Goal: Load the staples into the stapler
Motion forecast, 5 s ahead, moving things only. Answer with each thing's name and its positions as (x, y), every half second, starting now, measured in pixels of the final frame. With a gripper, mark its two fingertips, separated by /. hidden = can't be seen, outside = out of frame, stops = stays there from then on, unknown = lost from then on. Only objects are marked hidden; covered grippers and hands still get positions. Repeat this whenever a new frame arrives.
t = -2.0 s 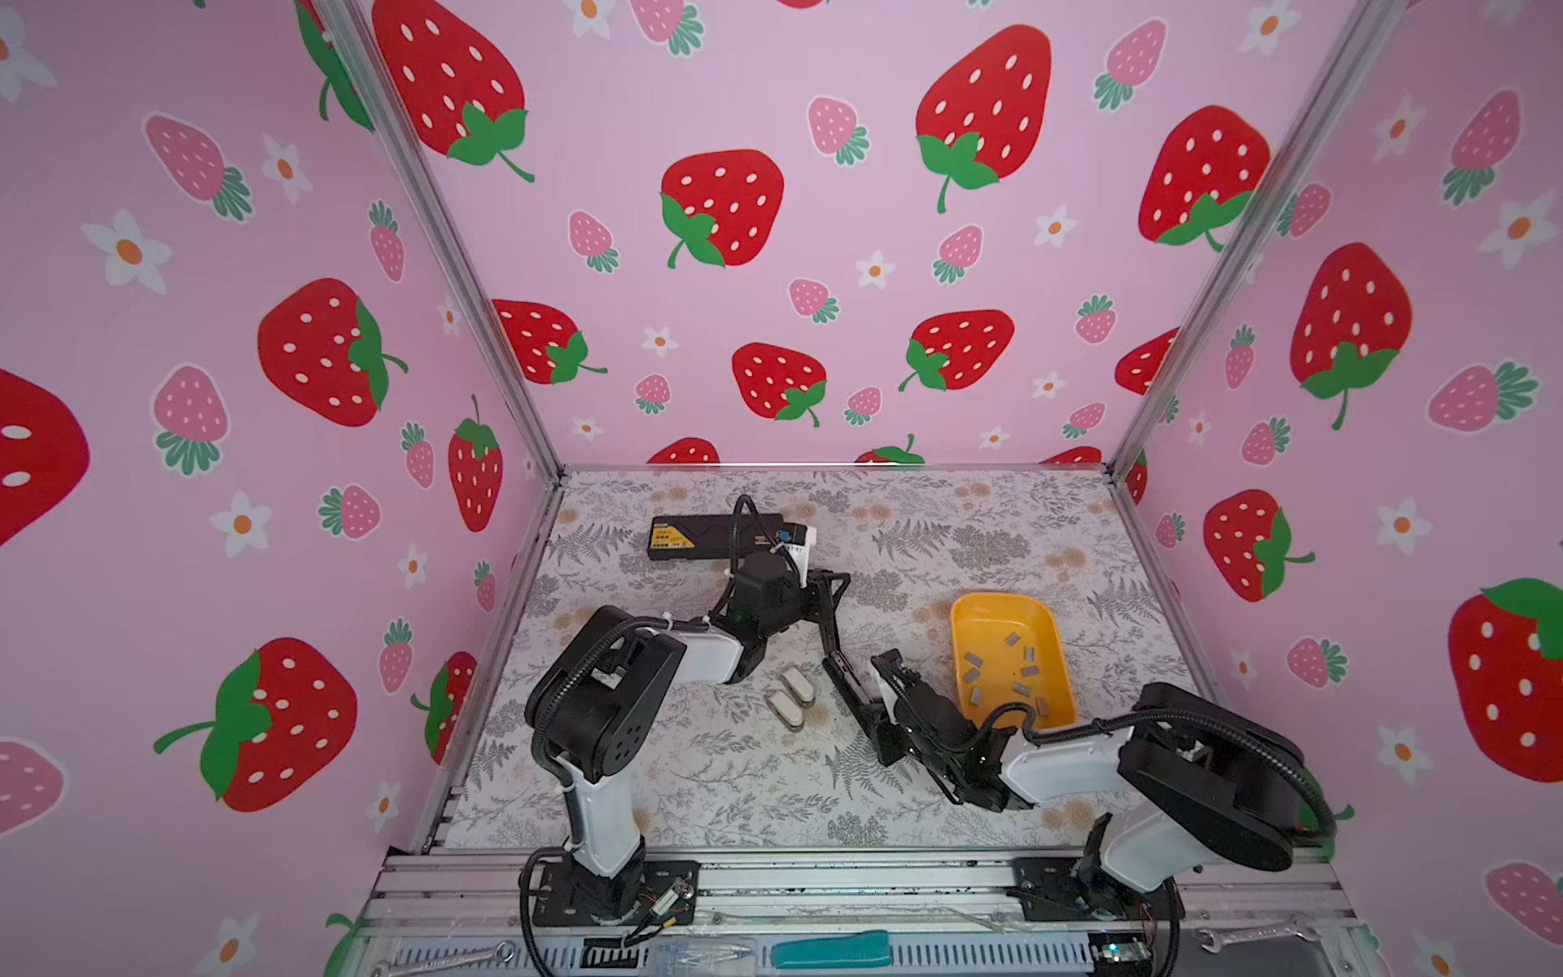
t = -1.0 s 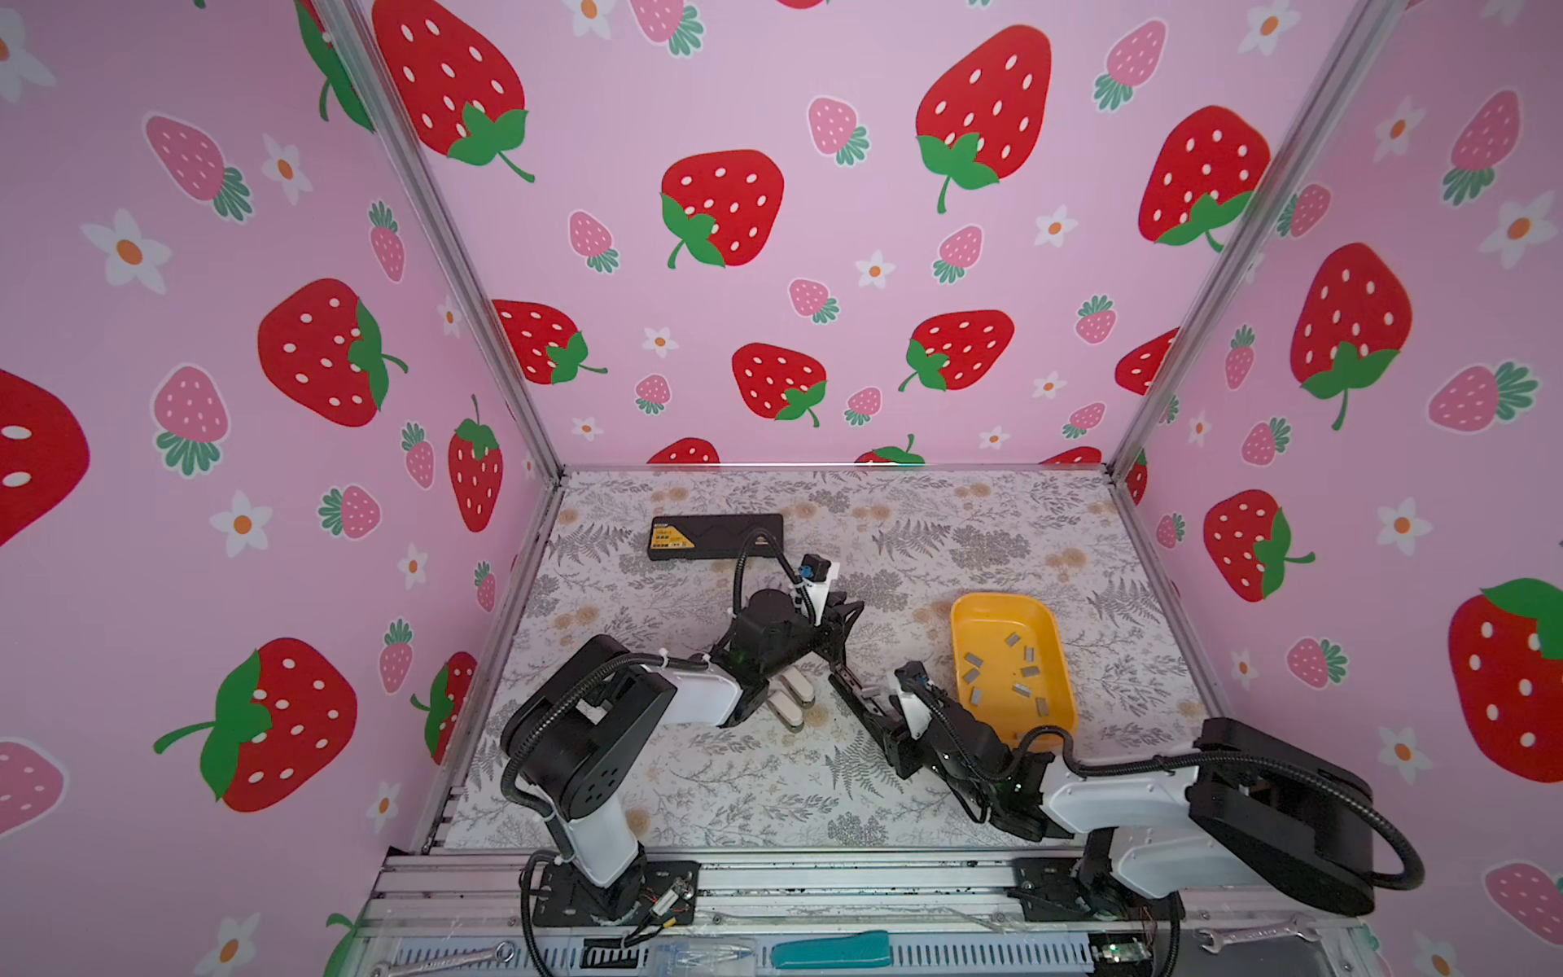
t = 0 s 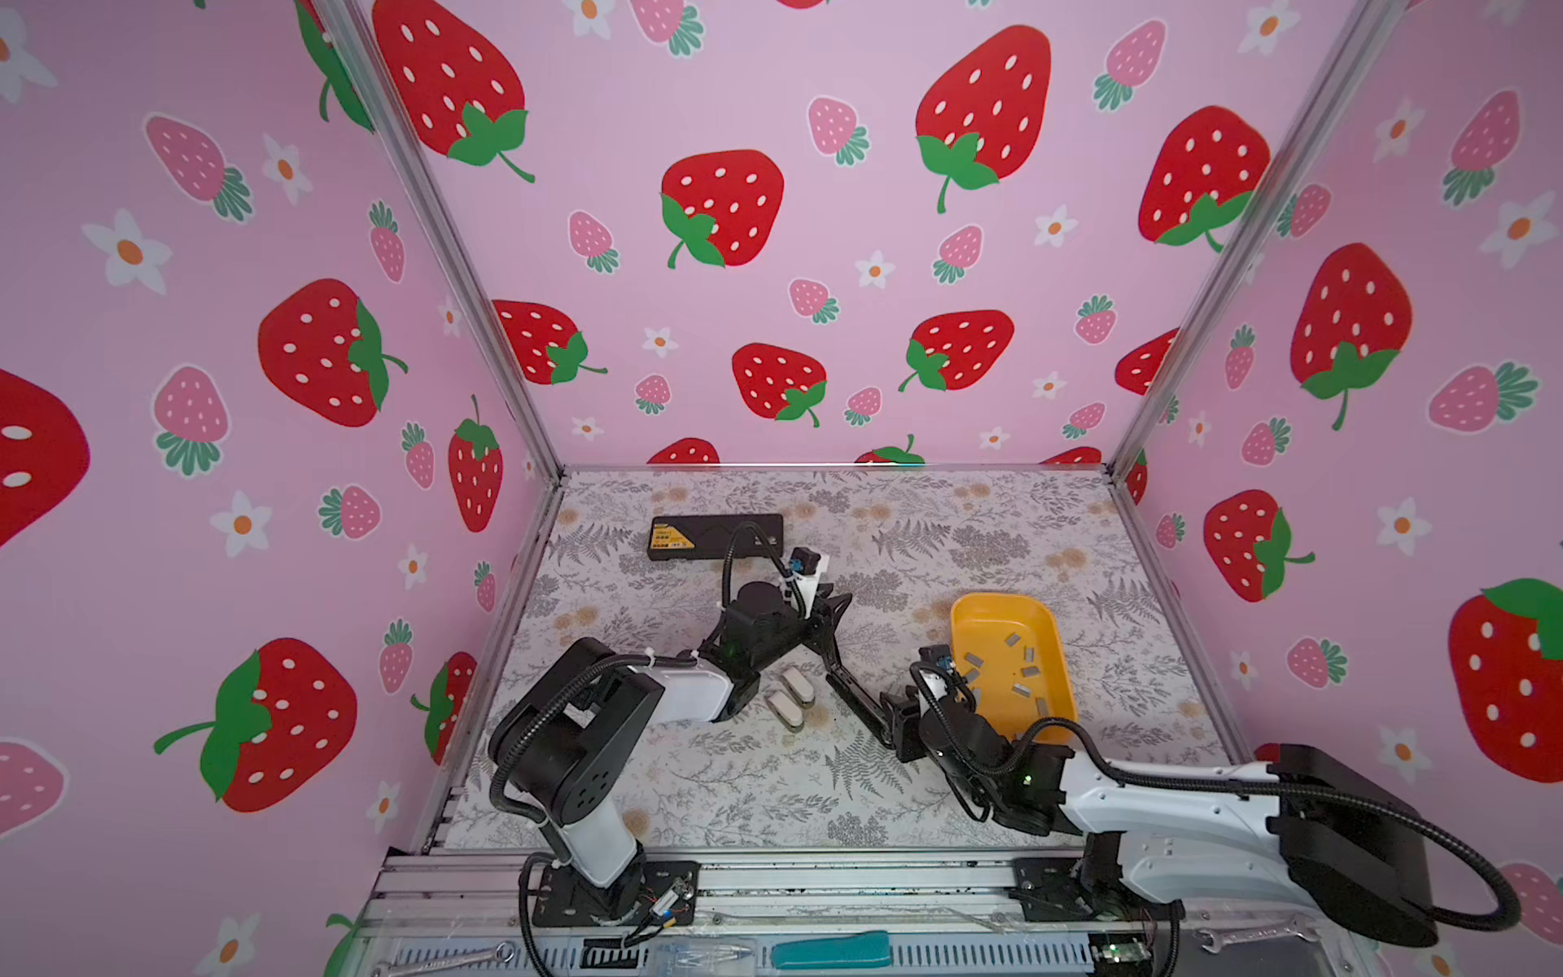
robot's left gripper: (833, 581)/(849, 591) (812, 568)/(841, 584) (804, 543)/(845, 564) (781, 528)/(828, 545) (744, 532)/(797, 545) (710, 552)/(768, 559) (684, 563)/(743, 561) (676, 583)/(735, 583) (688, 570)/(747, 576) stops
robot's right gripper: (881, 697)/(905, 691) (902, 690)/(923, 690) (894, 684)/(908, 684) (896, 682)/(900, 682) (893, 677)/(894, 677) (923, 649)/(924, 649) (1002, 639)/(1002, 639) (999, 658)/(999, 658) (1002, 645)/(1018, 649) (967, 640)/(987, 640) (967, 656)/(988, 656)

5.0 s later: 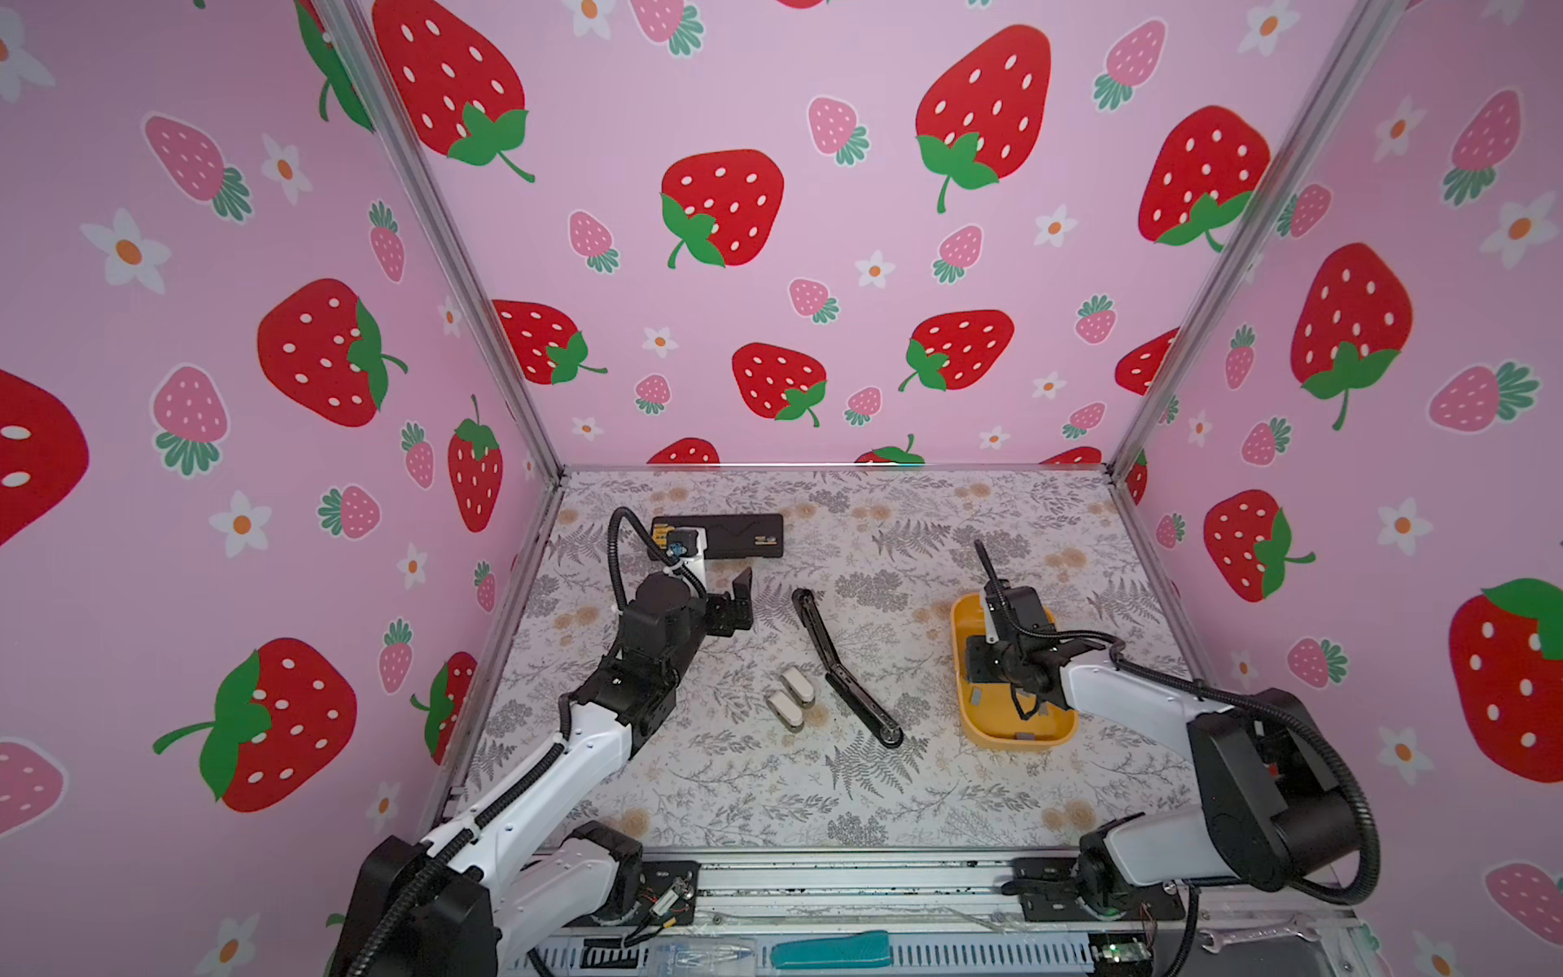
robot's right gripper: (967, 655)/(988, 655) (967, 661)/(991, 661) (975, 656)/(991, 656) (976, 656)/(989, 656) (976, 657)/(983, 657) (972, 620)/(978, 619) (895, 642)/(900, 640) (867, 675)/(871, 672) (873, 698)/(878, 695) stops

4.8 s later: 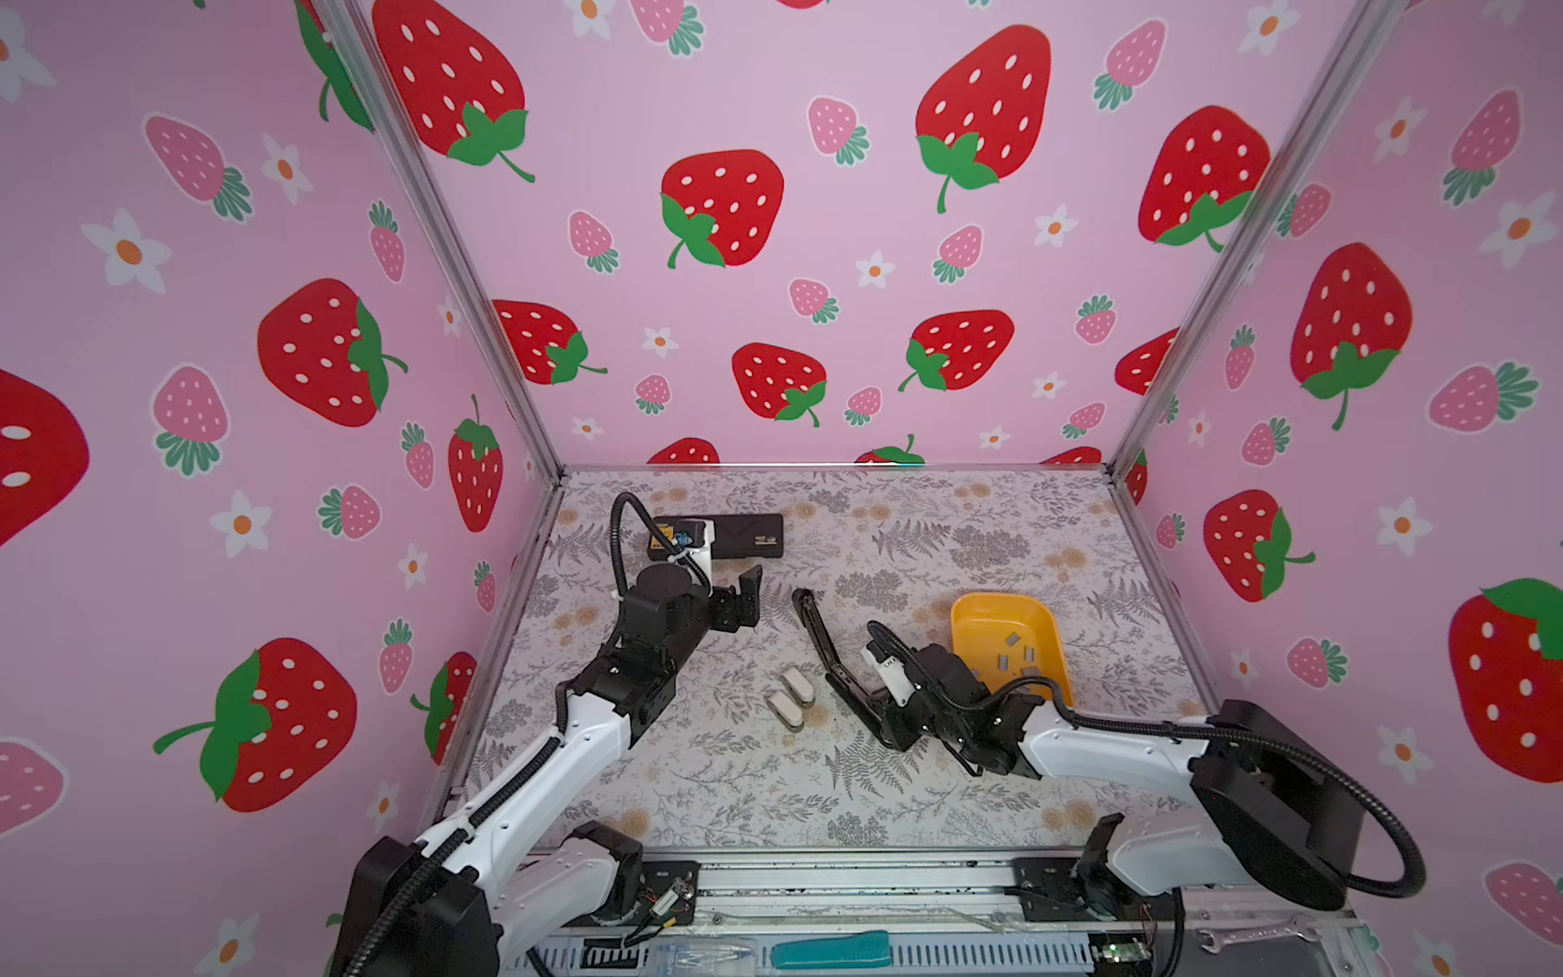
robot's left gripper: (700, 556)/(759, 566) (701, 556)/(759, 566) (701, 556)/(759, 566) (704, 556)/(762, 567) (701, 554)/(759, 563) (710, 604)/(763, 615) (716, 617)/(768, 629) (732, 622)/(778, 630) (749, 614)/(781, 617) (754, 605)/(784, 607) (752, 597)/(789, 602)
robot's right gripper: (868, 703)/(872, 699) (868, 704)/(872, 700) (871, 708)/(875, 704) (868, 713)/(885, 698) (867, 706)/(902, 676) (871, 742)/(906, 708) (875, 740)/(906, 715) (868, 733)/(889, 718) (863, 726)/(874, 718) stops

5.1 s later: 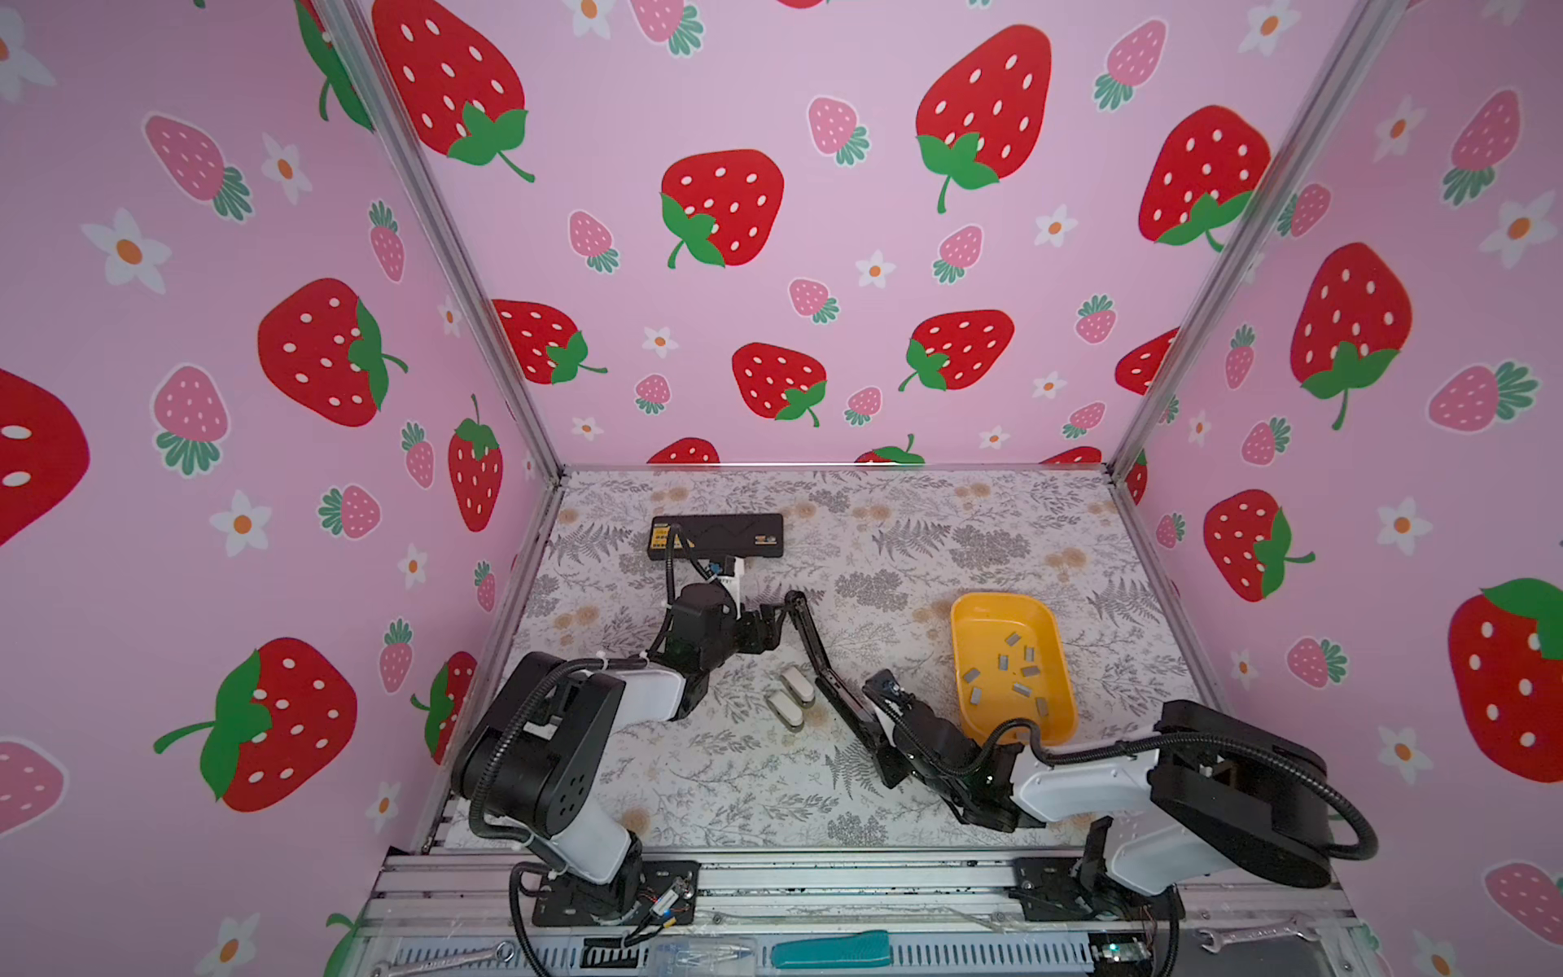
black stapler: (833, 674) (833, 674) (836, 679) (840, 687) (847, 699) (860, 715) (867, 723) (869, 714) (867, 701) stops
robot's left gripper: (744, 598)/(782, 602) (760, 599)/(795, 613) (783, 603)/(810, 617) (823, 614)/(838, 629) (832, 628)/(845, 644) (851, 652)/(865, 678) (862, 669)/(874, 701) (862, 671)/(876, 713) (822, 636)/(852, 670) stops
robot's right gripper: (862, 726)/(869, 720) (862, 726)/(869, 721) (861, 727)/(868, 721) (863, 733)/(870, 727) (868, 737)/(875, 731) (865, 734)/(872, 728) (862, 724)/(868, 718) (875, 715)/(882, 710) (867, 714)/(896, 697) (854, 692)/(872, 683) (860, 700)/(869, 696)

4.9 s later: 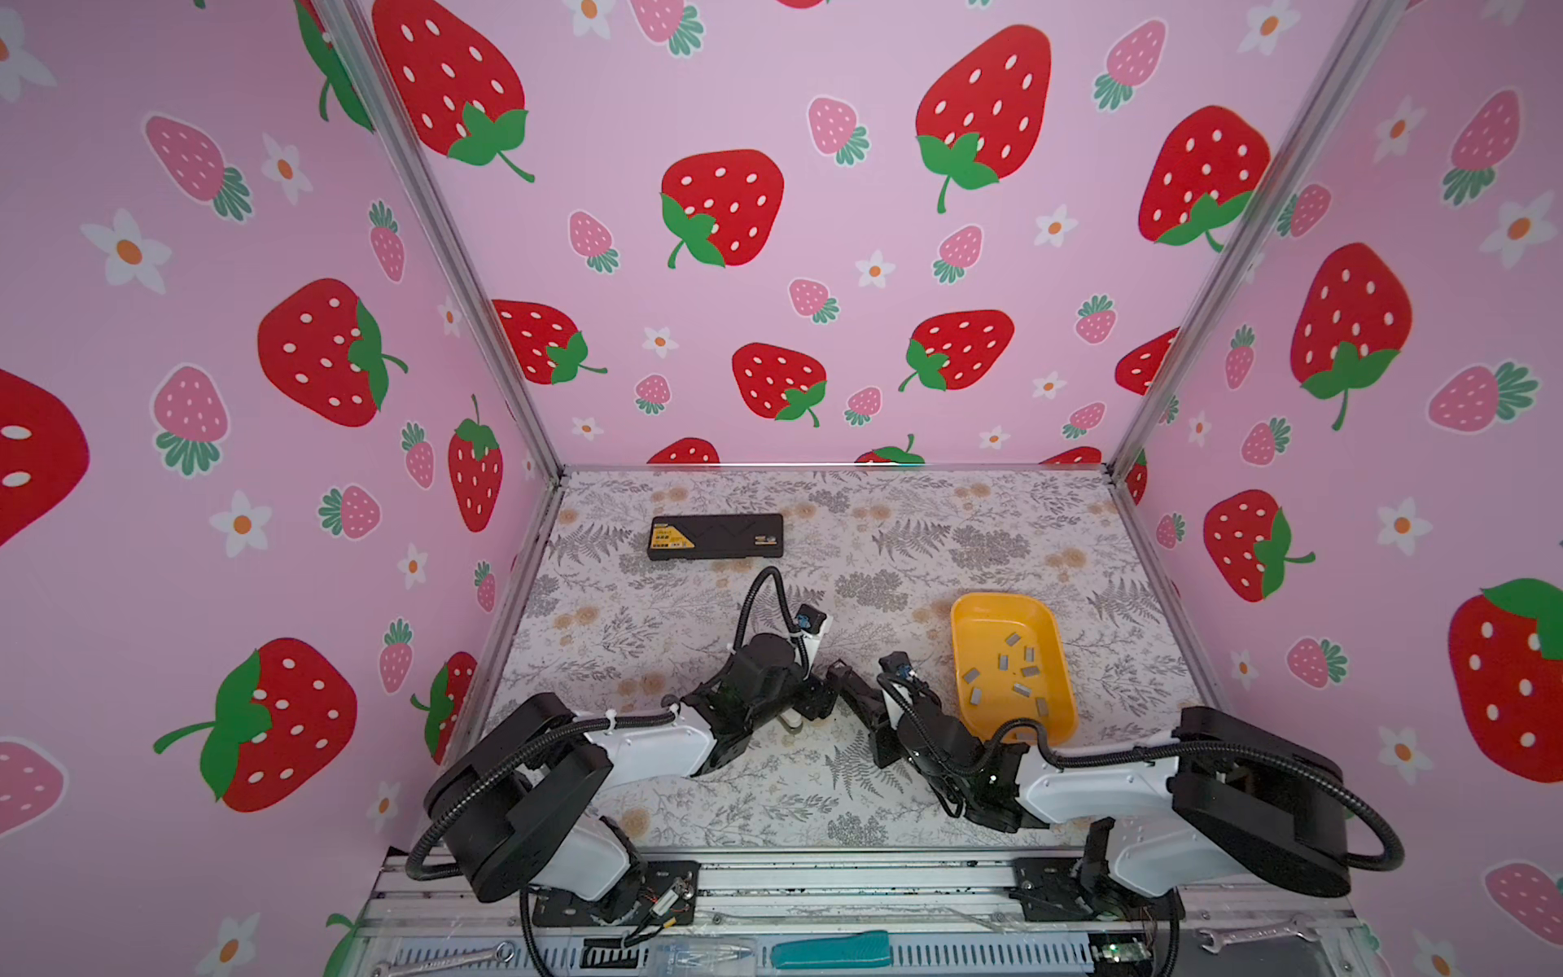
robot's left gripper: (817, 641)/(851, 664) (821, 645)/(854, 668) (822, 645)/(856, 668) (823, 638)/(857, 662) (792, 597)/(834, 616) (709, 603)/(757, 607) (682, 608)/(734, 607) (643, 619)/(704, 607) (615, 612)/(679, 594) (603, 627)/(659, 617) (604, 604)/(660, 595)
robot's right gripper: (859, 700)/(870, 695) (858, 702)/(867, 698) (855, 702)/(862, 699) (855, 727)/(870, 720) (841, 696)/(893, 674) (858, 711)/(896, 695) (854, 687)/(880, 682) (849, 632)/(895, 628) (1069, 584)/(1139, 615) (1069, 620)/(1135, 643) (1049, 602)/(1114, 615)

